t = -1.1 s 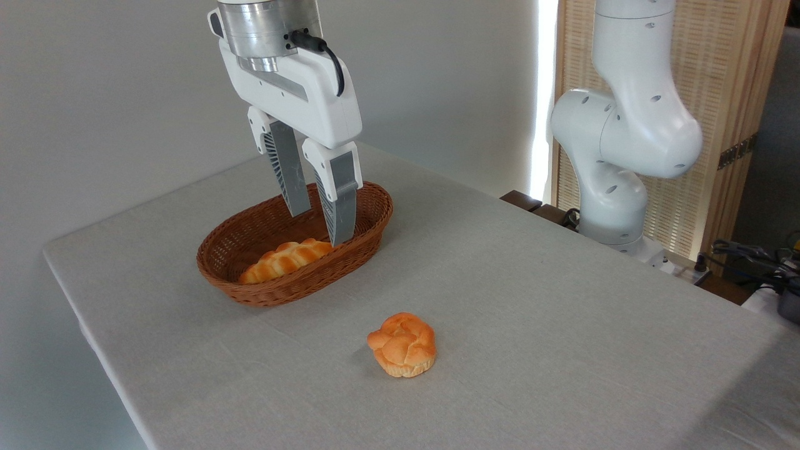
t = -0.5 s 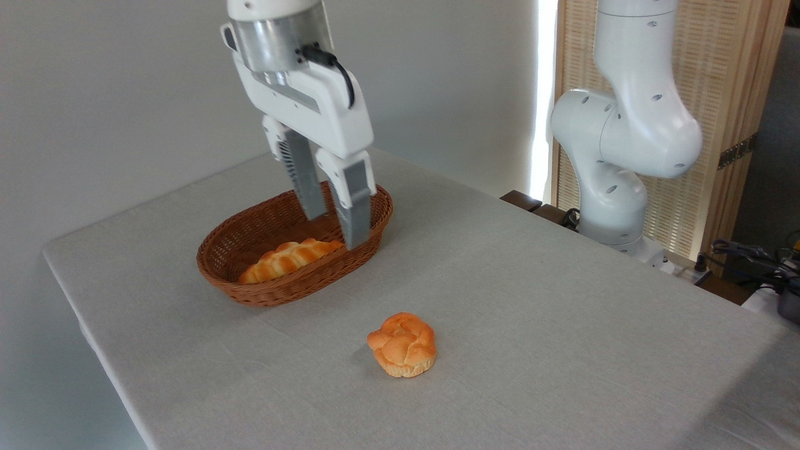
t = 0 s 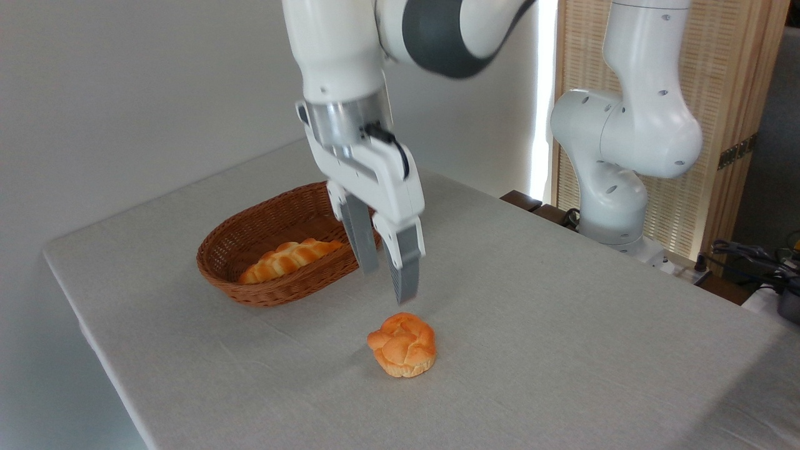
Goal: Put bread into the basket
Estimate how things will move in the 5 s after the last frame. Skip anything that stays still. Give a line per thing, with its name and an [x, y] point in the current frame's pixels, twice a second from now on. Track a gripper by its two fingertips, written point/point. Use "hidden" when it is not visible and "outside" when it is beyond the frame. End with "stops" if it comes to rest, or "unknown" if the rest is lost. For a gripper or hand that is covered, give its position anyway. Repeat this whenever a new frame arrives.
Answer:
round bread roll: [402, 345] [402, 345] [402, 344] [402, 344] [360, 263] [321, 201] [313, 198] [312, 210] [311, 219] stops
robot gripper: [370, 271]/[406, 300] [379, 305]/[410, 334] [382, 317]/[409, 342] [385, 329]/[408, 350] [342, 245]/[359, 263] [310, 190]/[322, 203] [295, 178]/[307, 195] [283, 176]/[298, 200] [274, 176]/[293, 205] [276, 179]/[310, 210] [283, 184]/[324, 215]

